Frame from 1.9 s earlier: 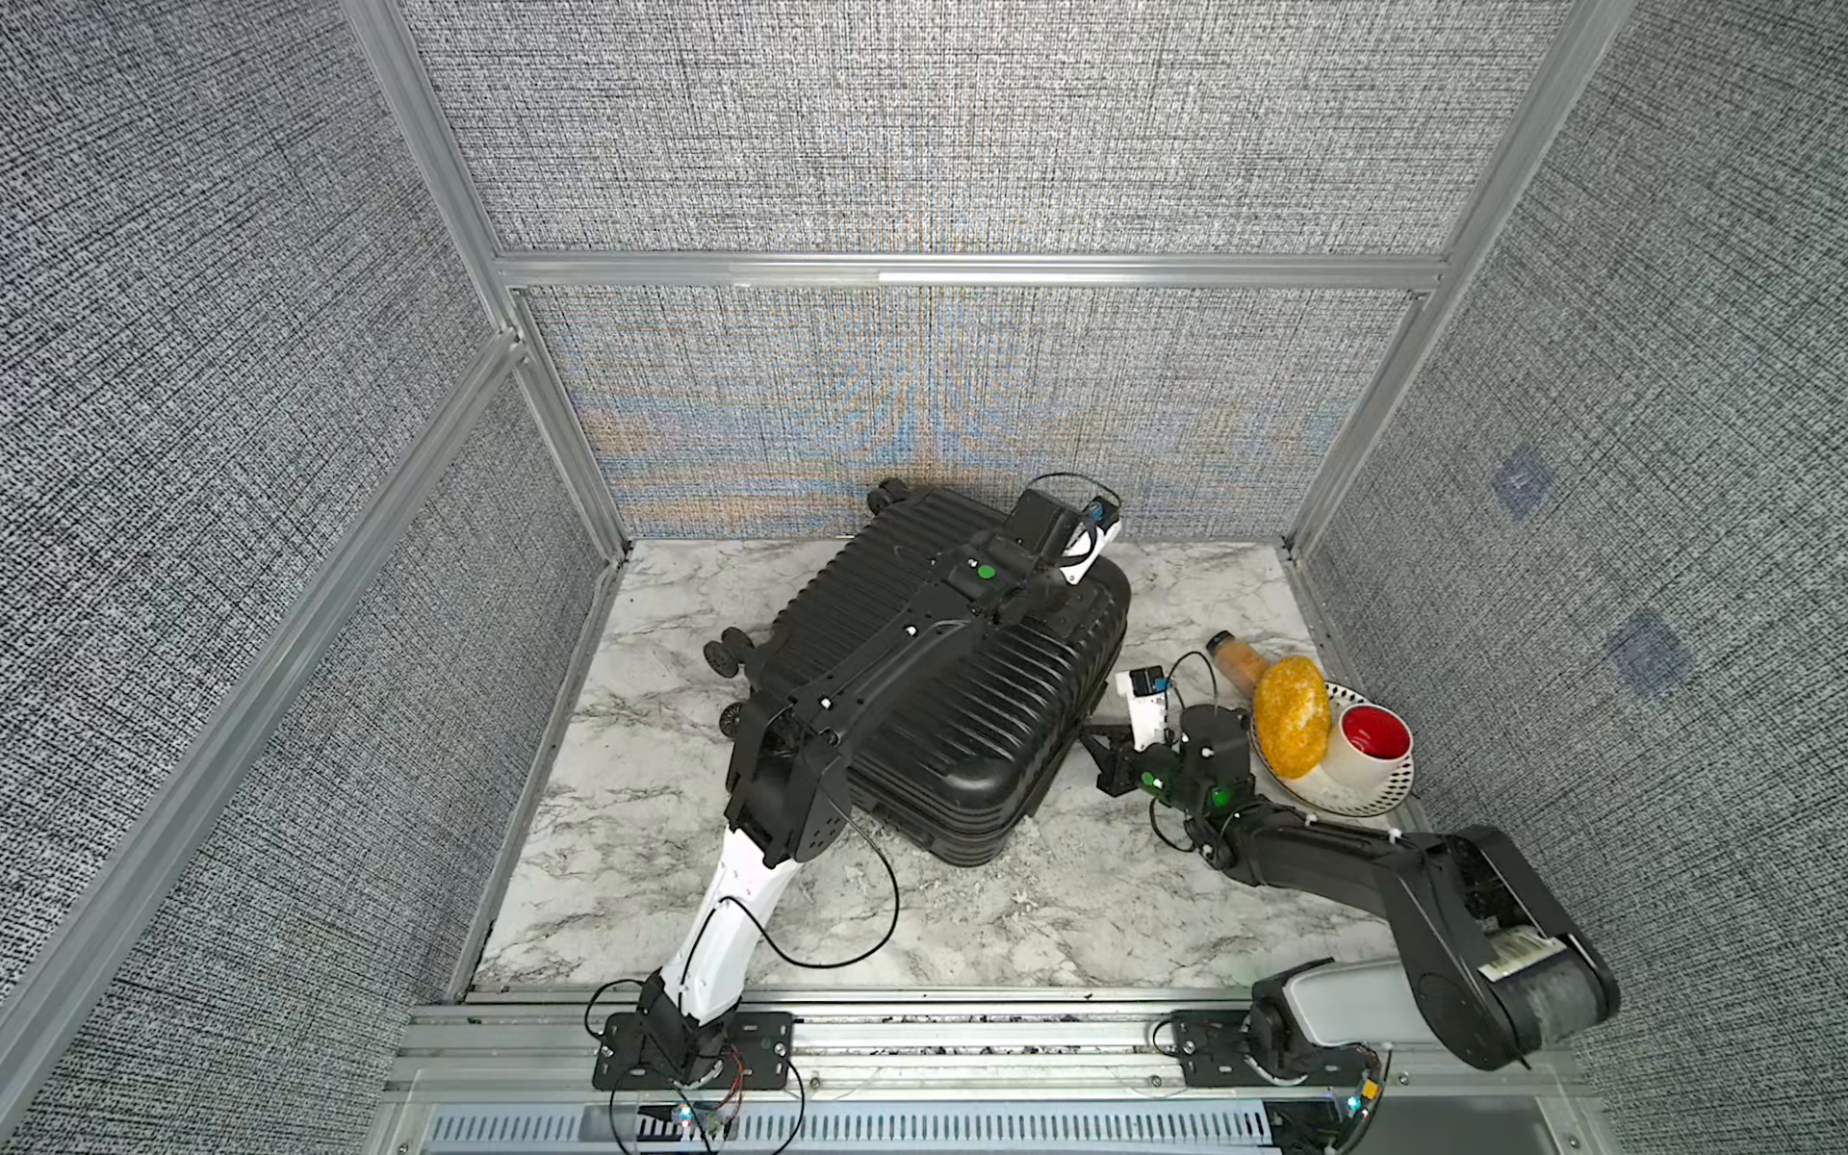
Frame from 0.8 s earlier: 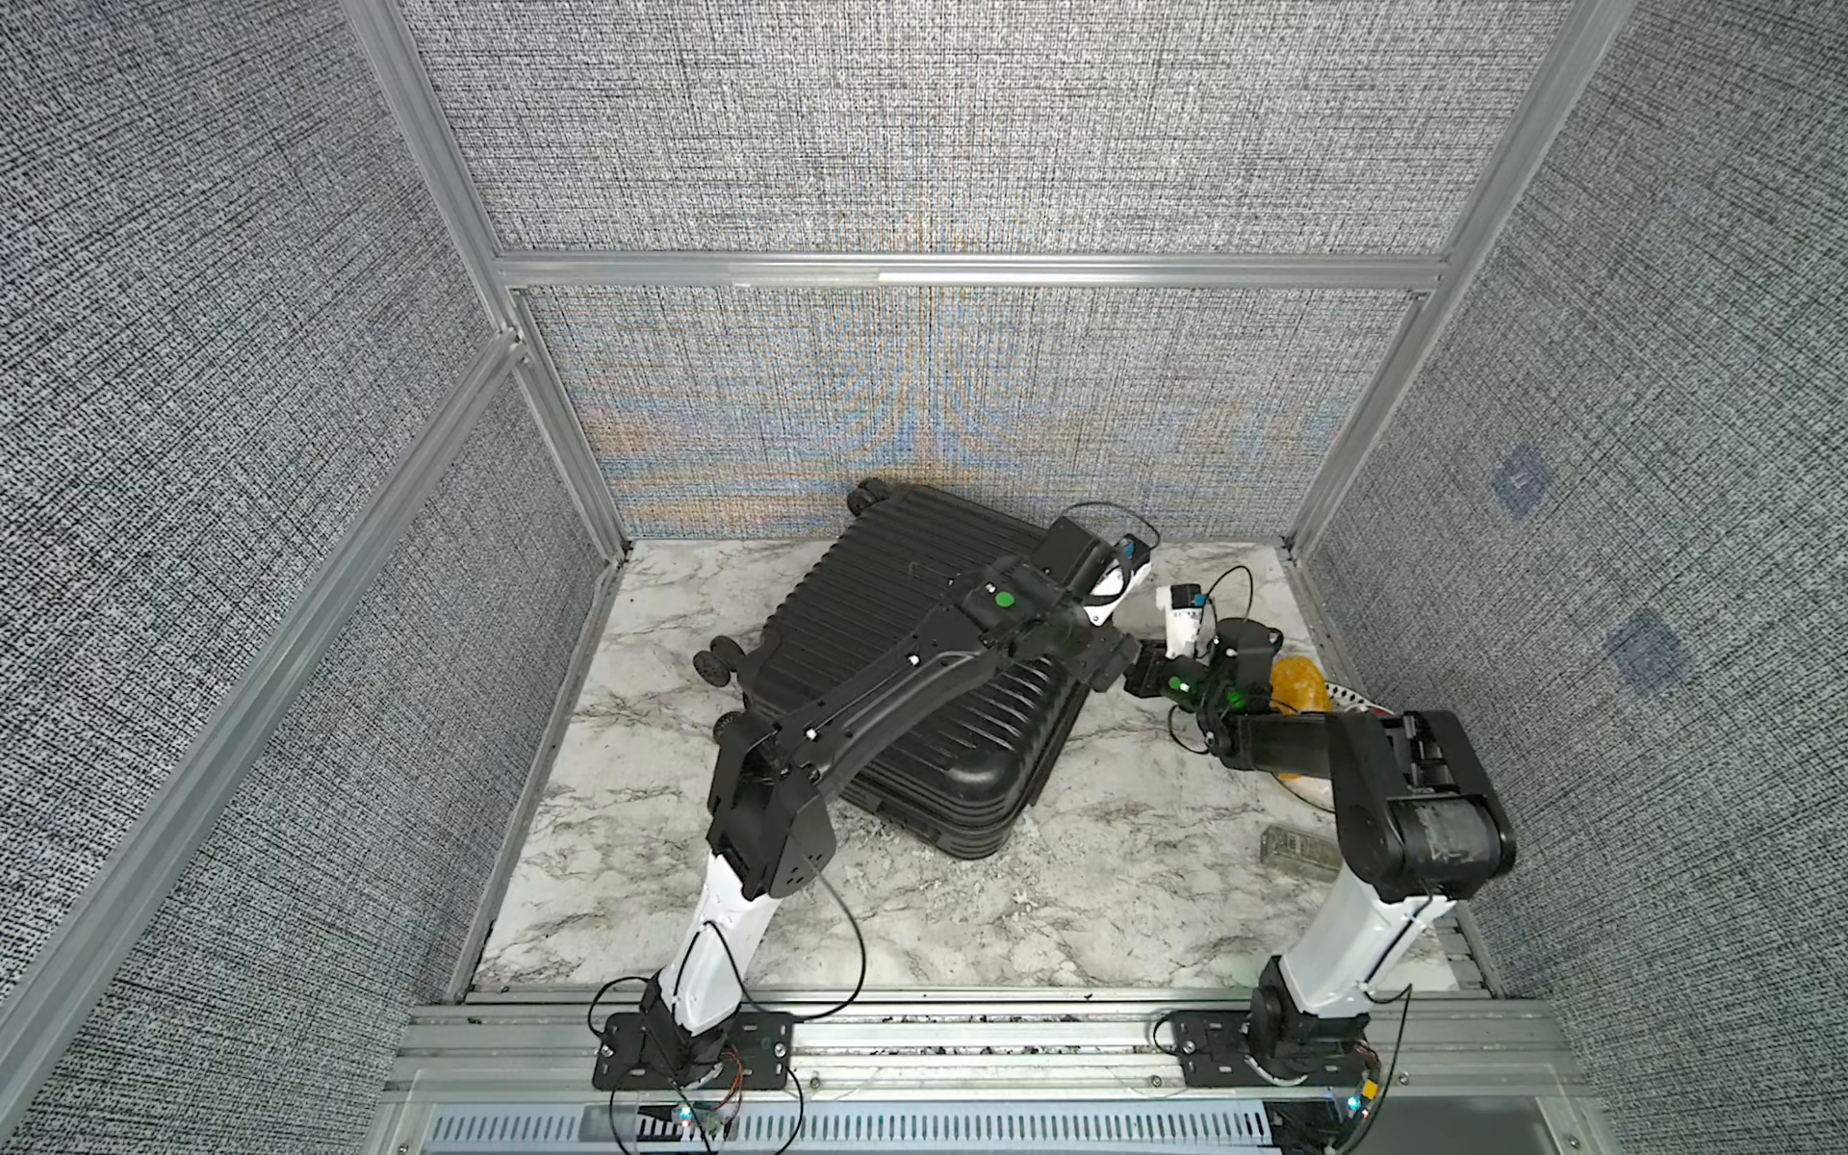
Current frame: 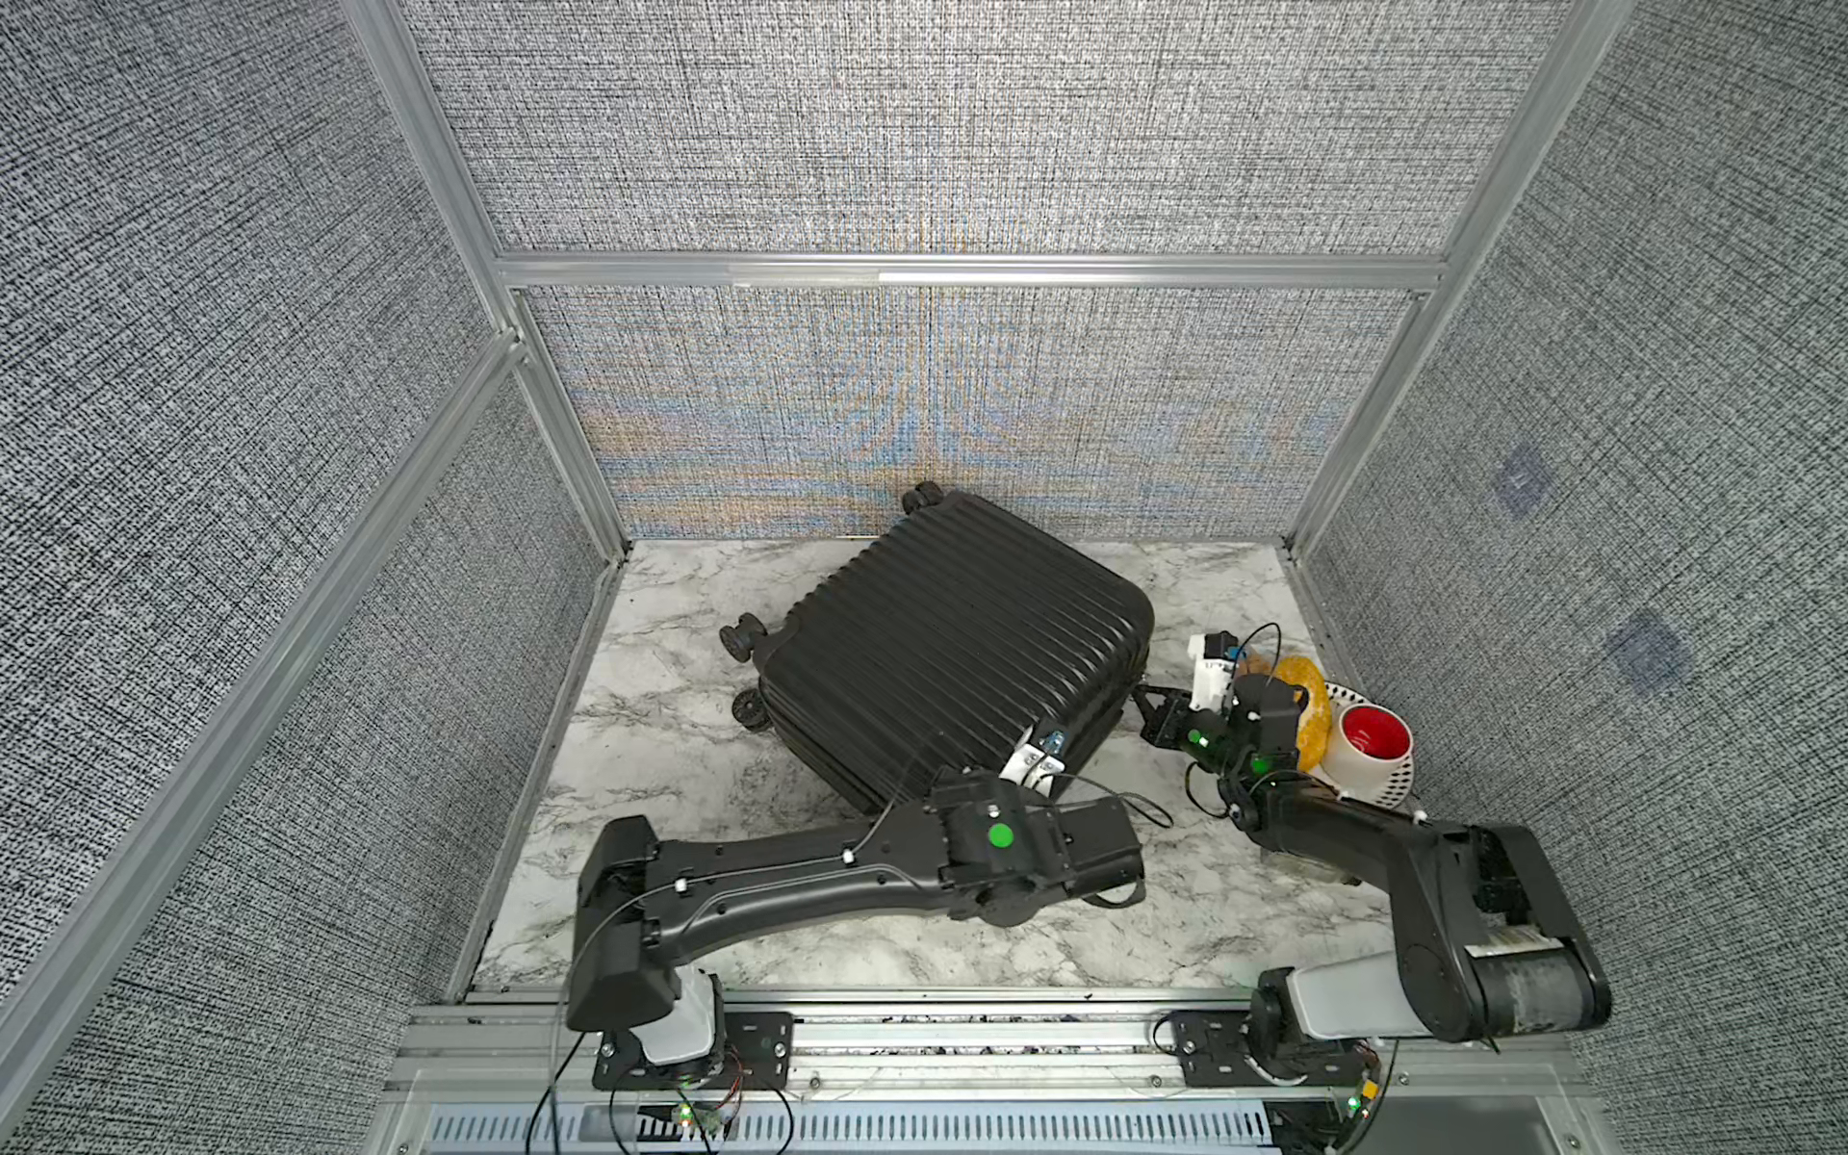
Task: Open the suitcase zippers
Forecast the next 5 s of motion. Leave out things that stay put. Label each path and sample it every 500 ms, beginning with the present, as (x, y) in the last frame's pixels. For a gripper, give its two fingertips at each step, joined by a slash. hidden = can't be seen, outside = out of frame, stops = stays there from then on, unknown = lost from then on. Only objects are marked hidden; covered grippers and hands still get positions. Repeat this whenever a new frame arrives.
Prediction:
black hard-shell suitcase: (947, 658) (949, 642) (944, 635) (925, 634) (907, 629) (909, 629) (911, 628) (911, 632) (908, 643) stops
robot's left gripper: (948, 792)/(1027, 837) (830, 773)/(911, 792) (756, 741)/(838, 731) (812, 837)/(865, 801) (835, 806)/(862, 766) (868, 785)/(884, 752) (870, 784)/(882, 756) (868, 768)/(870, 764) (851, 779)/(854, 773) (820, 779)/(823, 774) (790, 764)/(793, 759)
robot's right gripper: (1132, 689)/(1134, 689) (1120, 721)/(1122, 721) (1060, 773)/(1061, 773) (1034, 777)/(1036, 776) (981, 787)/(982, 786) (979, 785)/(980, 783) (977, 788)/(978, 787) (998, 794)/(999, 793) (1043, 765)/(1044, 764) (1066, 714)/(1068, 713) (1104, 691)/(1106, 691)

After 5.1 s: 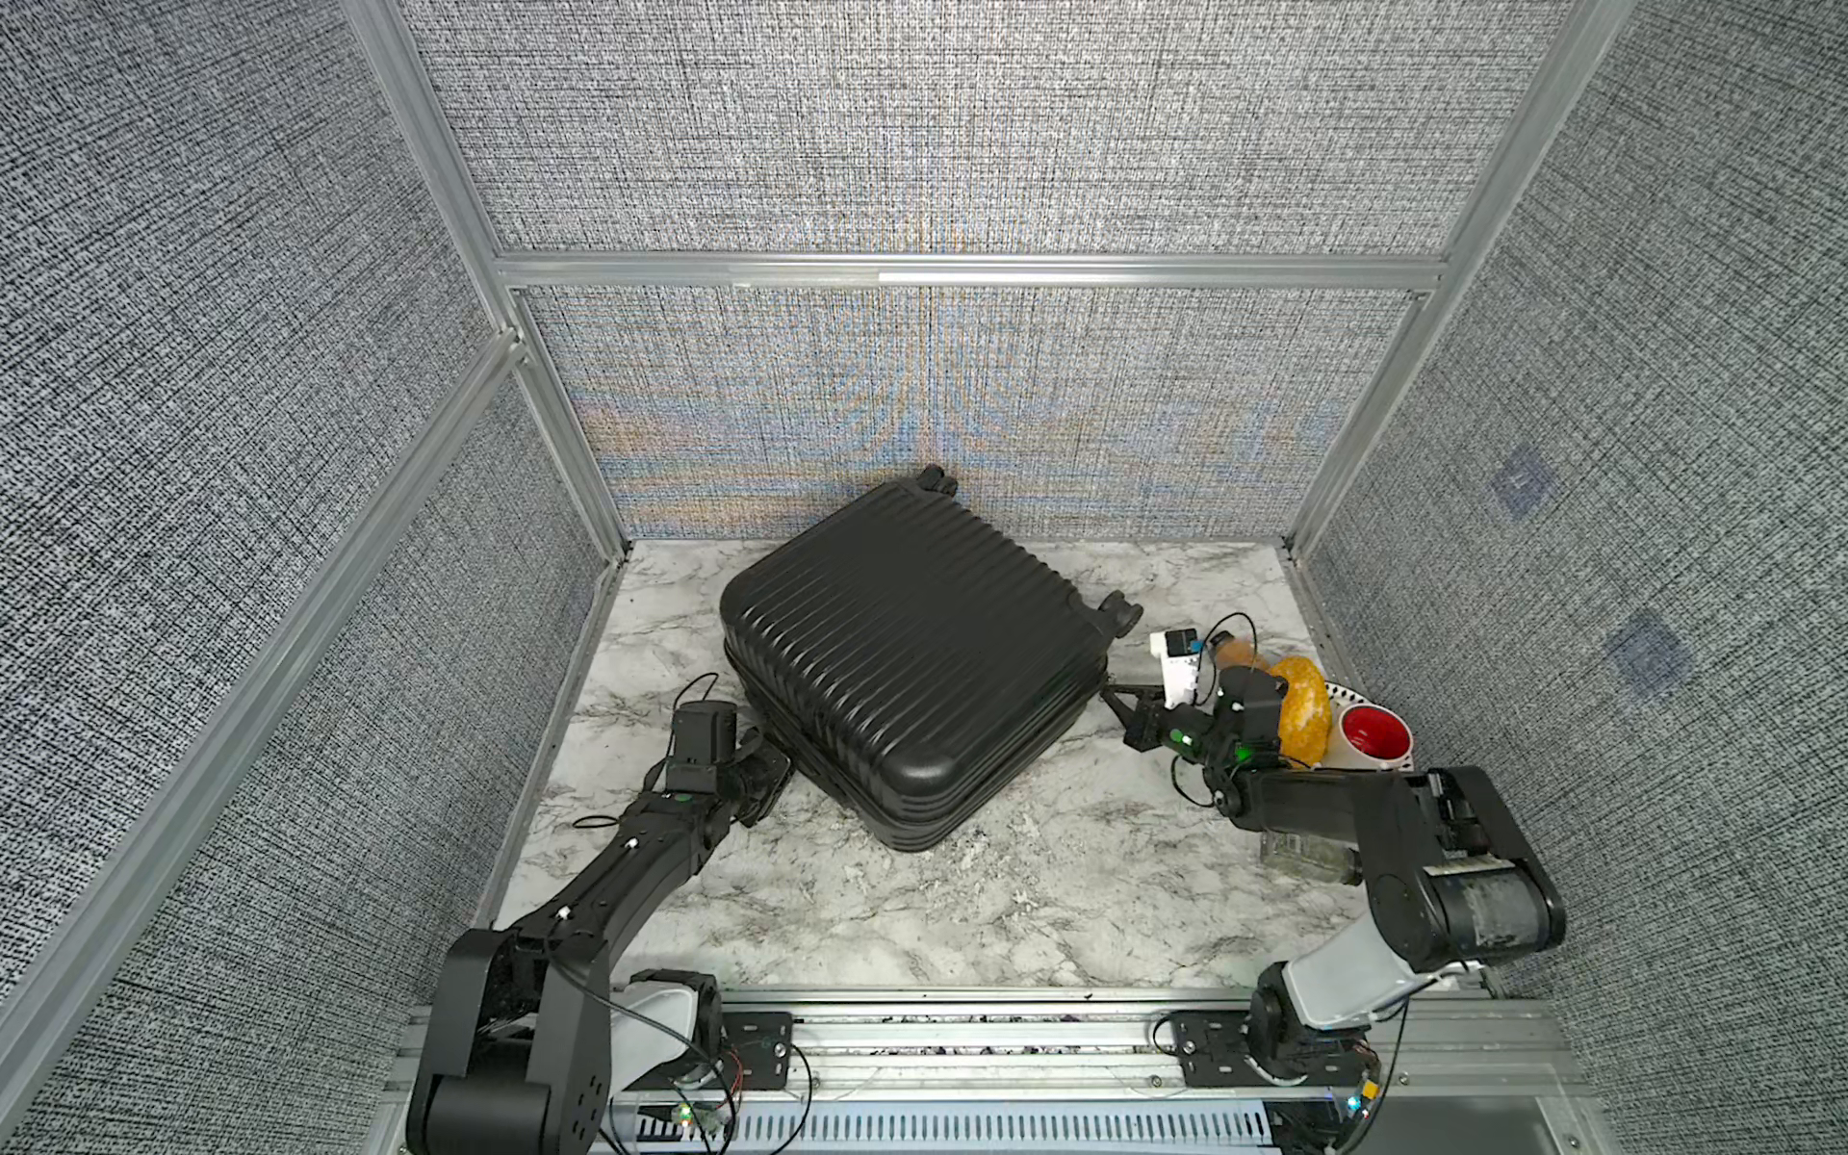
robot's left gripper: (789, 761)/(792, 755) (769, 712)/(773, 706) (742, 684)/(769, 645) (718, 673)/(778, 643) (948, 590)/(1017, 625) (1042, 601)/(1096, 650) (1052, 635)/(1100, 688) (1042, 645)/(1095, 693) stops
robot's right gripper: (1106, 688)/(1107, 688) (1091, 727)/(1092, 726) (1069, 774)/(1070, 774) (1070, 772)/(1072, 771) (1071, 771)/(1072, 770) (1075, 772)/(1076, 771) (1076, 772)/(1077, 771) (1082, 771)/(1084, 770) (1094, 763)/(1095, 763) (1105, 742)/(1106, 742) (1107, 704)/(1108, 703)

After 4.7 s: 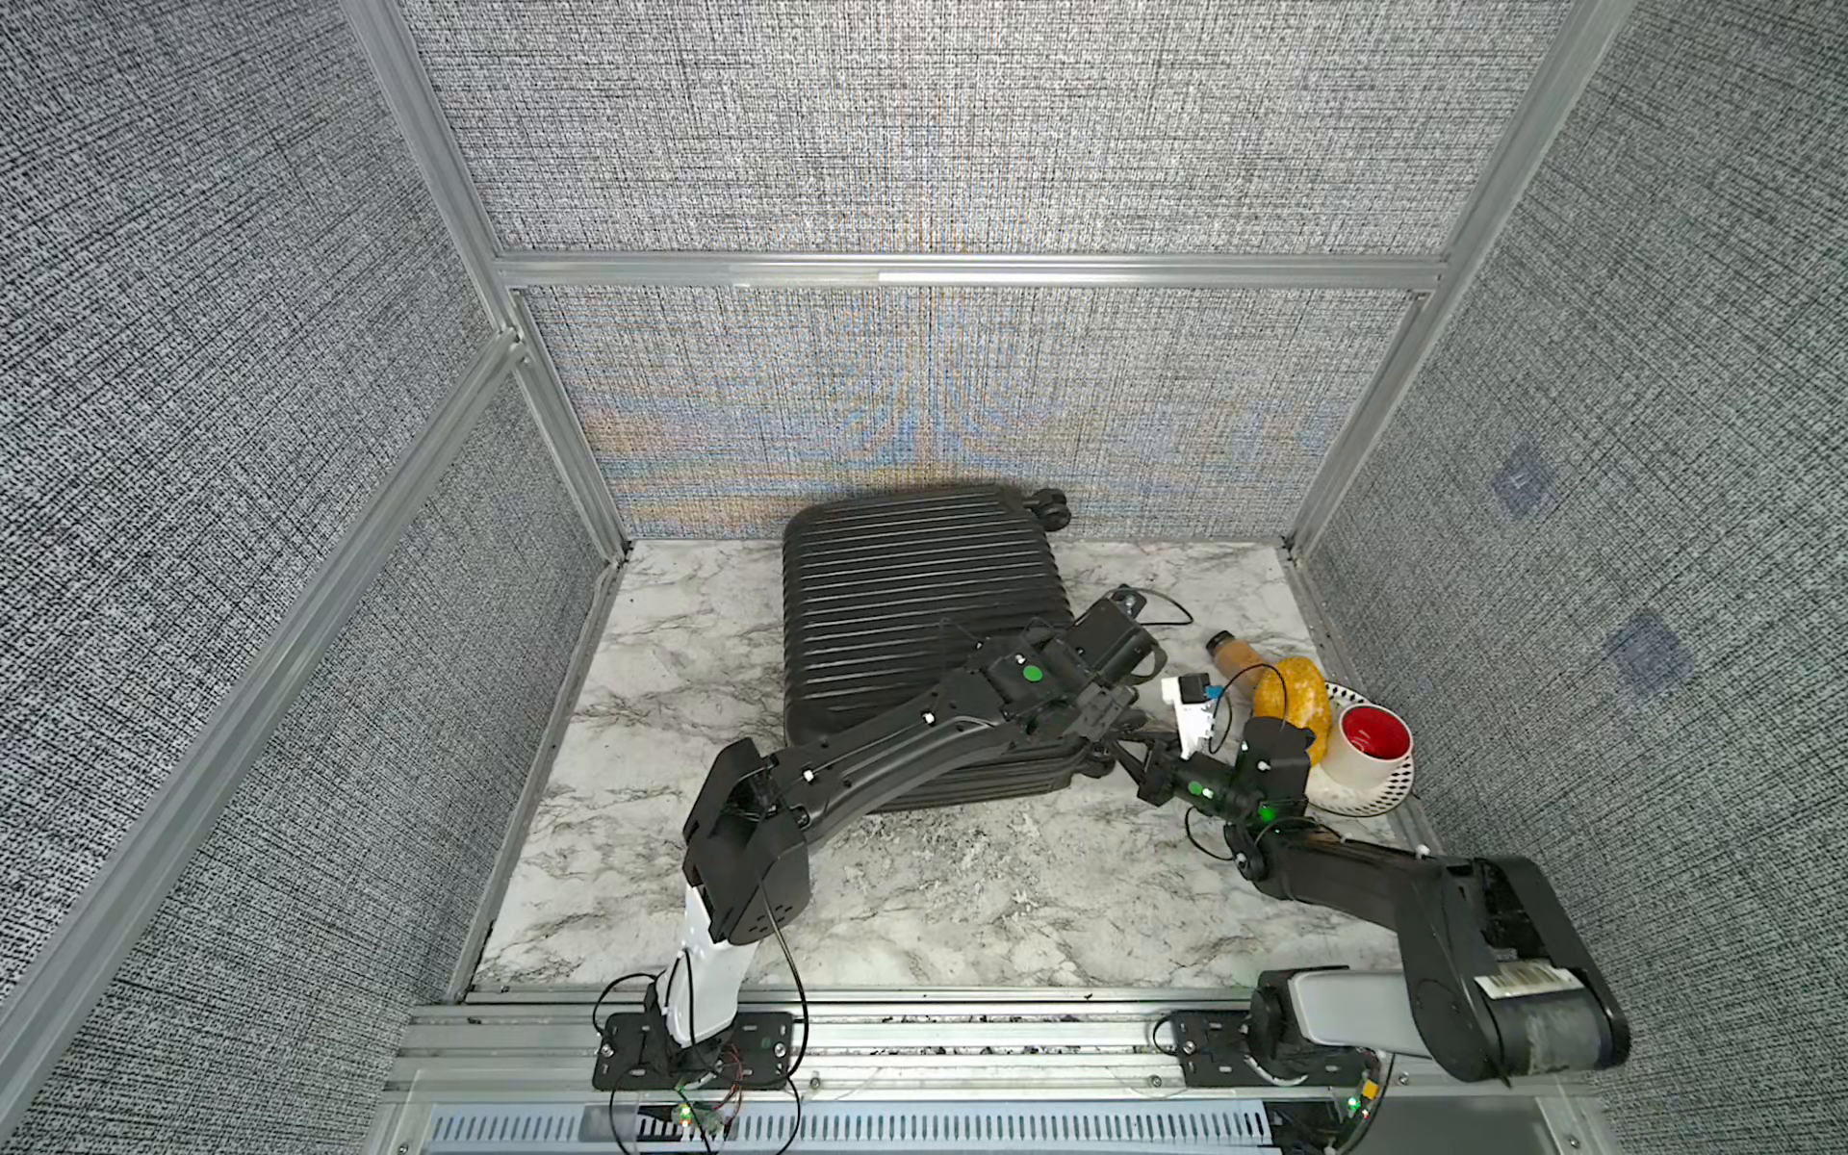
black hard-shell suitcase: (930, 644) (925, 639) (917, 643) (917, 640) (924, 636) (910, 631) (896, 630) stops
robot's left gripper: (1039, 649)/(1095, 692) (1022, 661)/(1075, 707) (914, 654)/(990, 687) (770, 733)/(847, 728) (778, 720)/(847, 702) (773, 714)/(841, 696) (998, 638)/(1050, 670) (1080, 691)/(1101, 732) (1066, 698)/(1083, 747) stops
robot's right gripper: (1106, 734)/(1107, 733) (1105, 701)/(1106, 700) (1089, 747)/(1090, 746) (1073, 772)/(1074, 772) (1082, 742)/(1083, 741) (1071, 713)/(1072, 712) (1041, 763)/(1042, 762) (1045, 761)/(1046, 760) (1048, 760)/(1049, 759) (1061, 740)/(1063, 739) (1052, 712)/(1053, 711)

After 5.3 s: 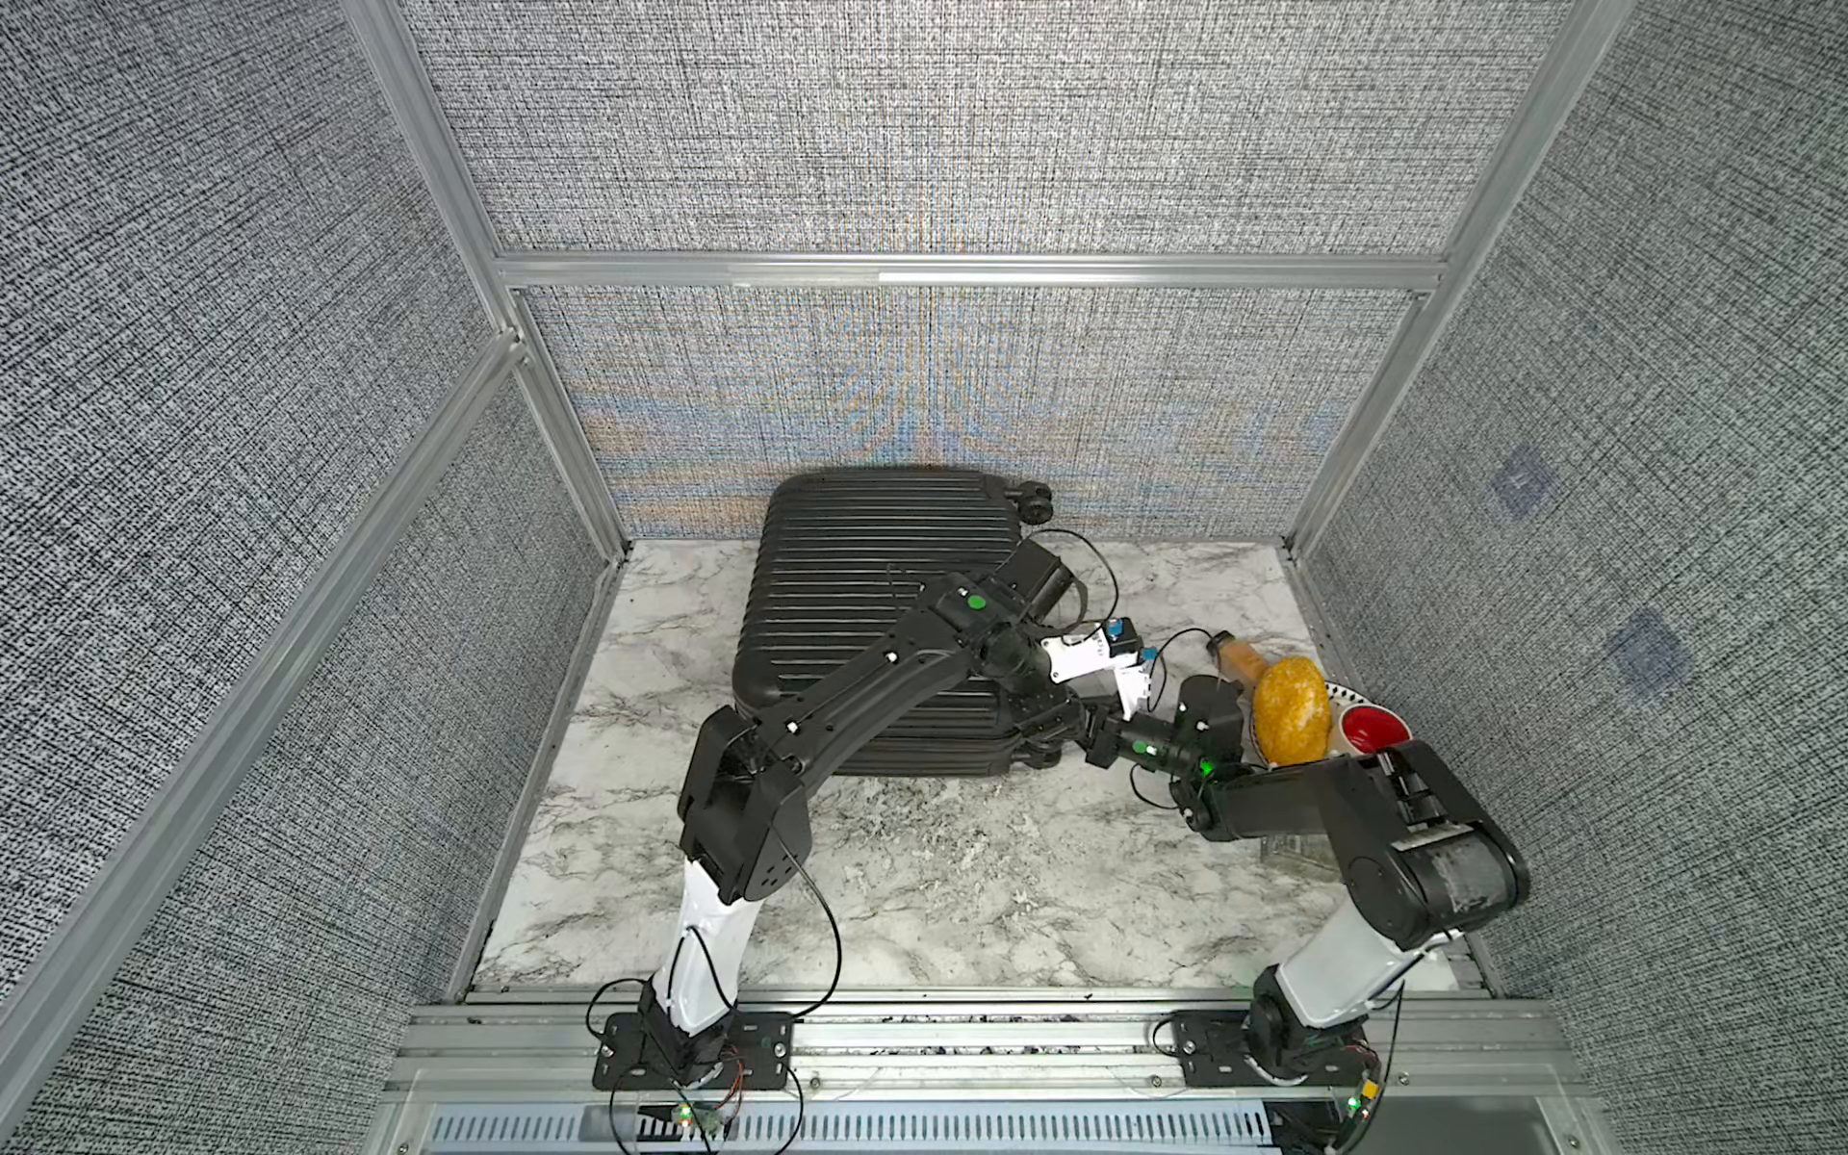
black hard-shell suitcase: (889, 621) (892, 621) (890, 618) (903, 616) (907, 615) (916, 617) (953, 621) (1002, 626) (1031, 629) (1031, 629) (1013, 643)
robot's left gripper: (1066, 691)/(1082, 741) (1068, 693)/(1086, 742) (1072, 678)/(1096, 733) (883, 570)/(959, 611) (647, 643)/(722, 618) (682, 653)/(744, 631) (800, 704)/(861, 698) (953, 743)/(1008, 770) (793, 570)/(868, 570) (856, 569)/(912, 565) (857, 612)/(912, 611)
robot's right gripper: (1047, 703)/(1048, 702) (1052, 699)/(1053, 699) (1053, 684)/(1054, 684) (1085, 675)/(1107, 673) (1133, 697)/(1164, 701) (1108, 717)/(1138, 718) (1136, 702)/(1169, 708) (1162, 712)/(1194, 725) (1173, 656)/(1228, 692) (1144, 616)/(1194, 653) (1127, 605)/(1177, 635)

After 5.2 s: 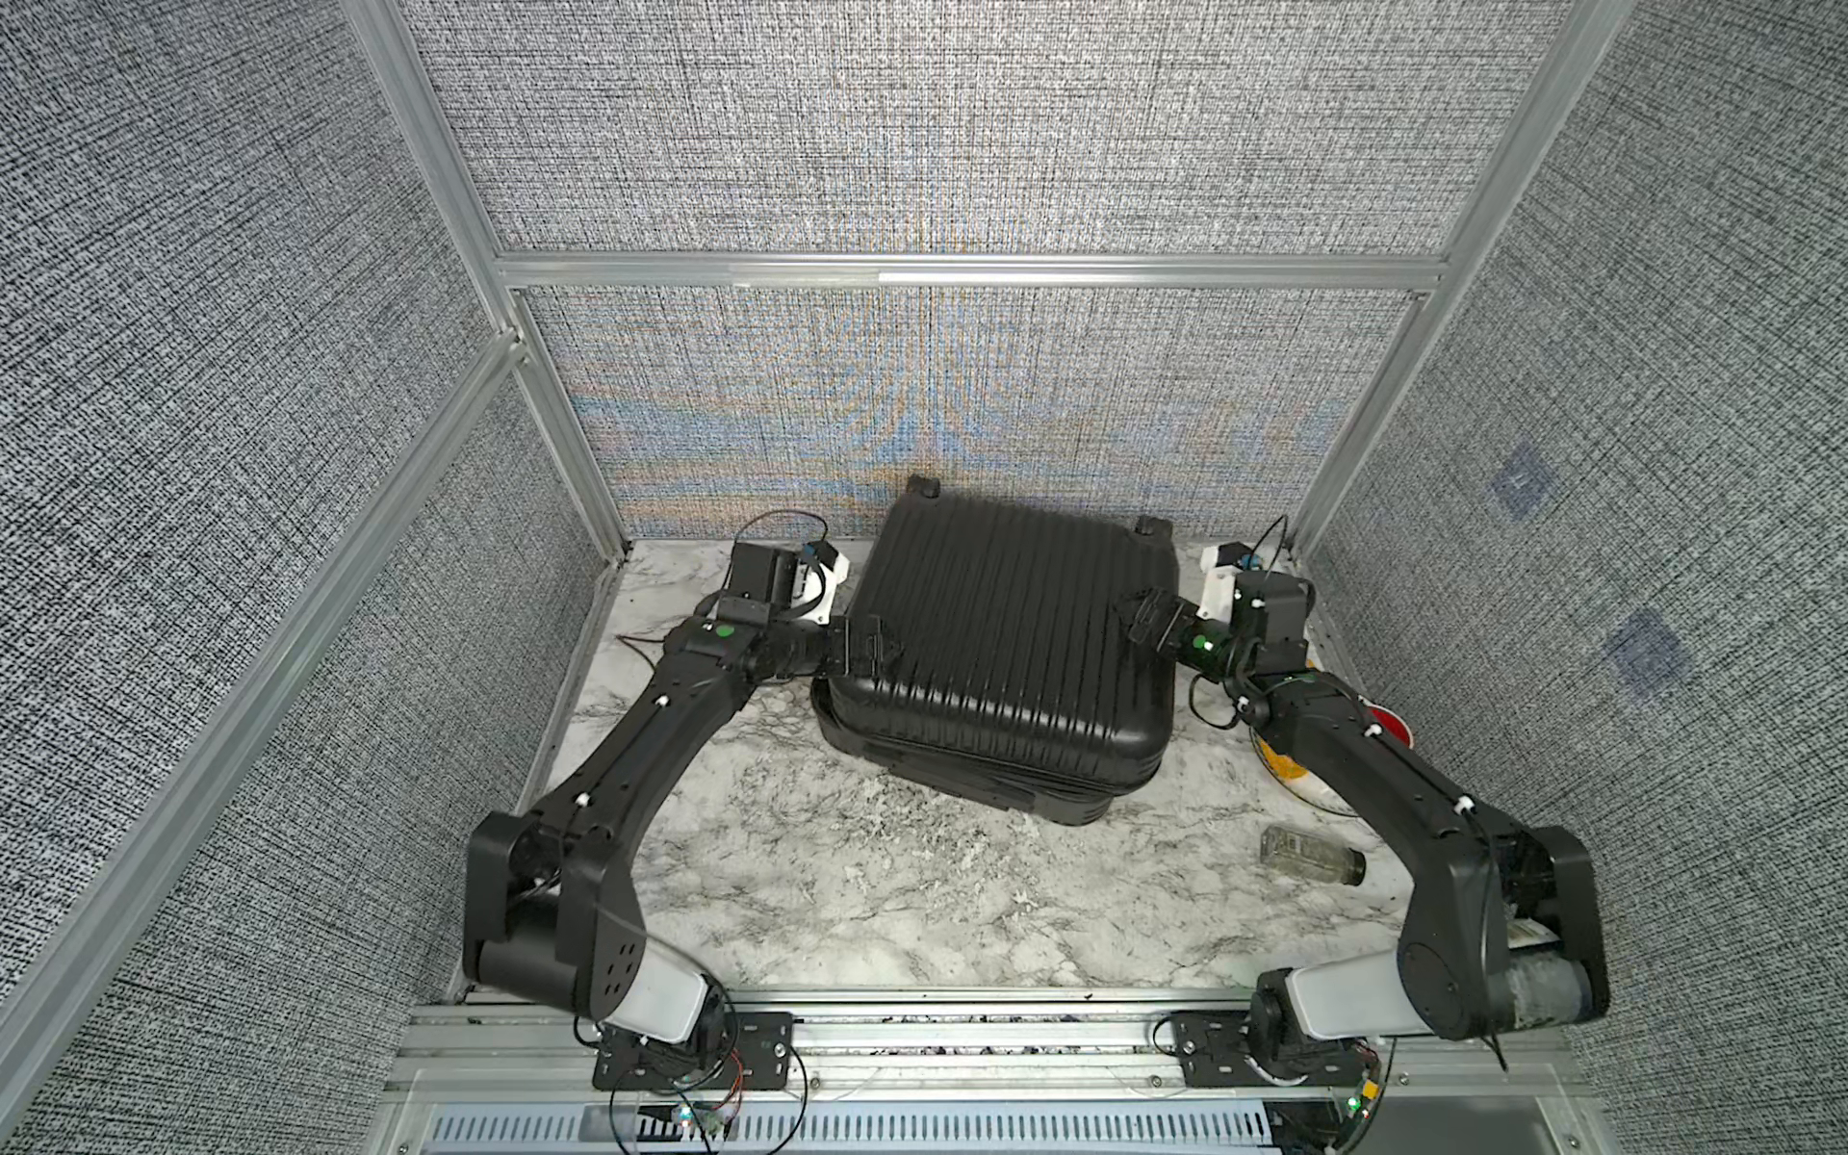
black hard-shell suitcase: (1002, 653) (976, 667) (970, 670) (973, 670) (975, 667) (975, 661) (972, 649) (967, 628) (966, 593) (970, 567) (972, 557)
robot's left gripper: (847, 648)/(906, 647) (804, 697)/(872, 694) (724, 792)/(787, 762) (748, 785)/(807, 755) (755, 782)/(813, 753) (763, 765)/(815, 754) (775, 630)/(834, 626) (788, 529)/(850, 526) (792, 448)/(851, 443) (812, 368)/(874, 362) (826, 375)/(881, 367)
robot's right gripper: (1113, 602)/(1163, 625) (1083, 592)/(1131, 606) (1170, 710)/(1217, 739) (1149, 779)/(1150, 780) (1132, 754)/(1132, 755) (1149, 651)/(1149, 651) (1139, 578)/(1139, 578) (1141, 590)/(1145, 594) (1156, 645)/(1178, 657) (1151, 641)/(1176, 657) (1118, 557)/(1148, 571)

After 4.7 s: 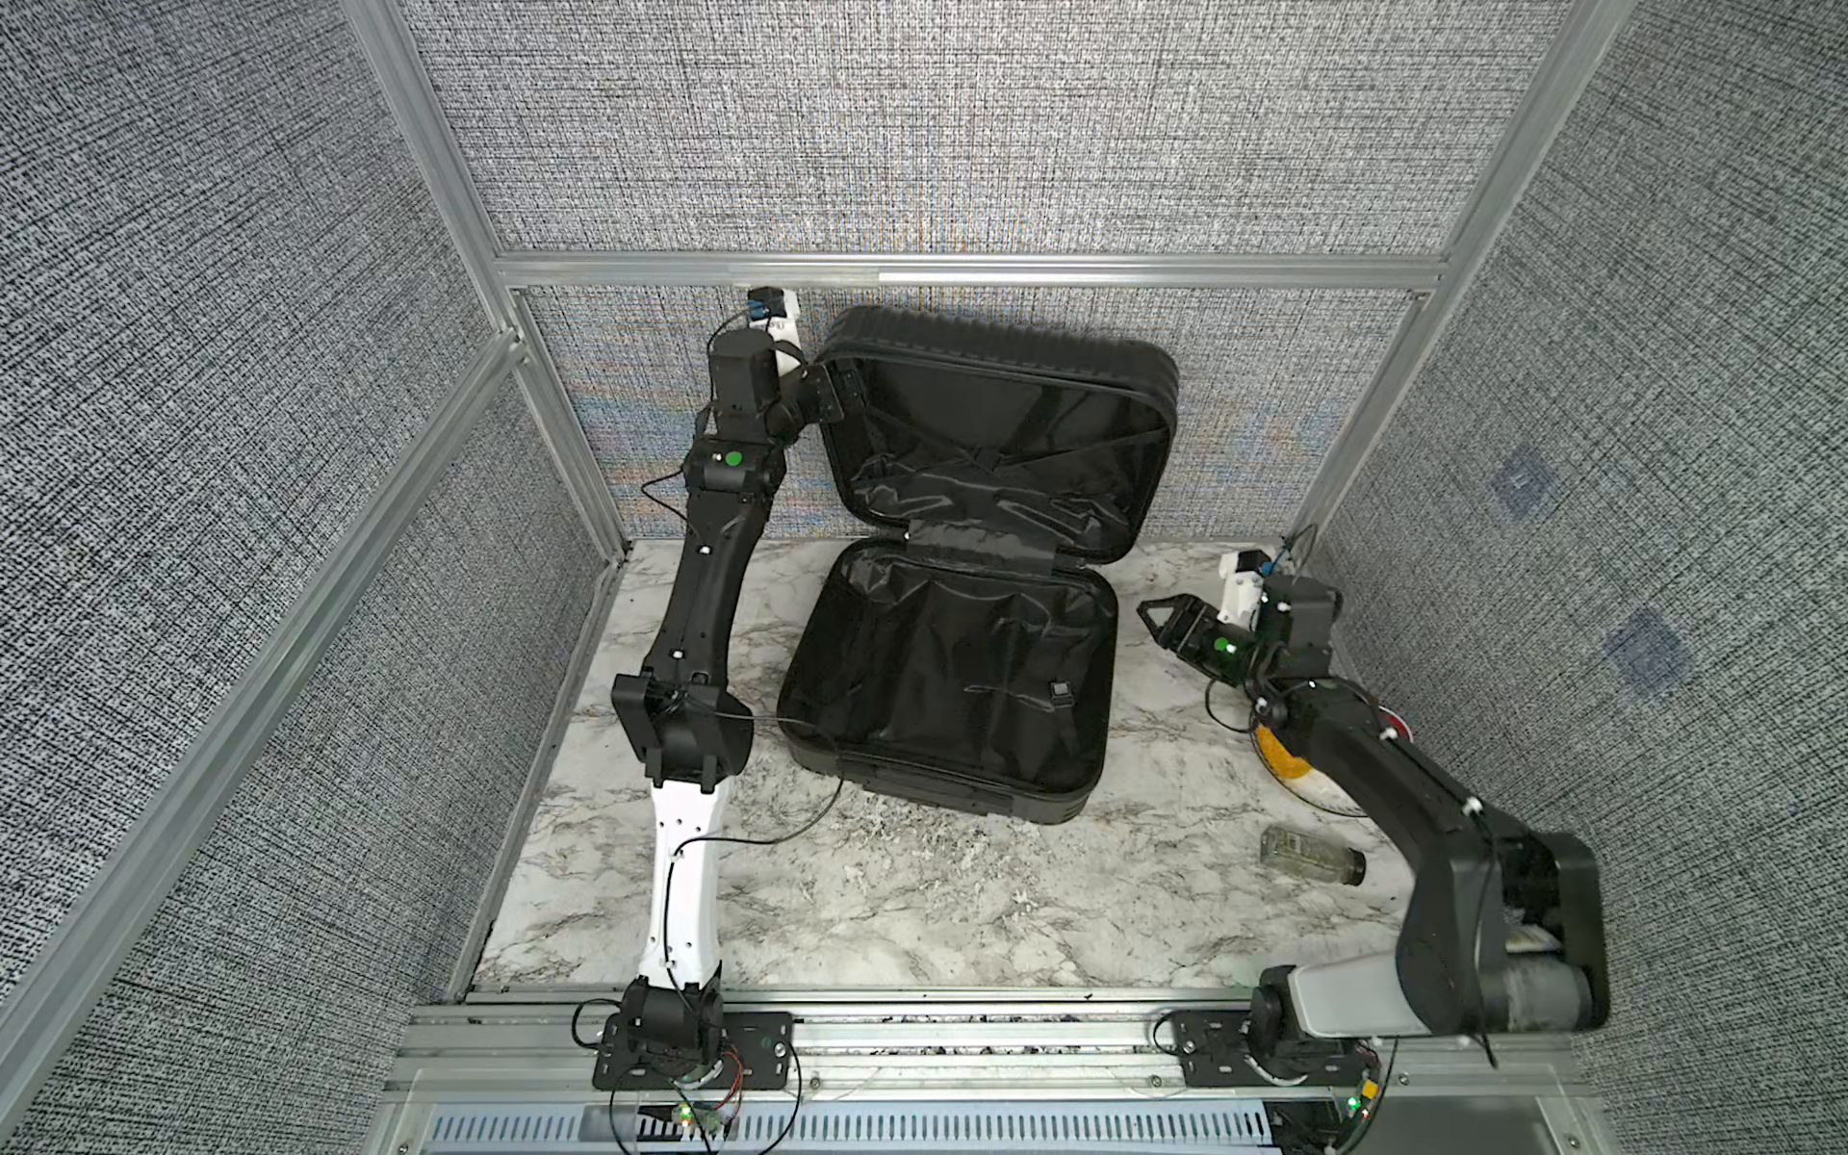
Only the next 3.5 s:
robot's left gripper: (812, 361)/(869, 352) (828, 368)/(883, 364) (785, 516)/(852, 518) (788, 628)/(849, 618) (804, 688)/(862, 675) (754, 701)/(824, 685) (664, 748)/(743, 738) (691, 707)/(763, 707)
robot's right gripper: (1140, 606)/(1167, 625) (1120, 530)/(1153, 540) (1119, 447)/(1148, 454) (1135, 590)/(1162, 608) (1083, 615)/(1103, 632) (1094, 603)/(1135, 624) (1185, 699)/(1257, 715) (1175, 719)/(1247, 720)

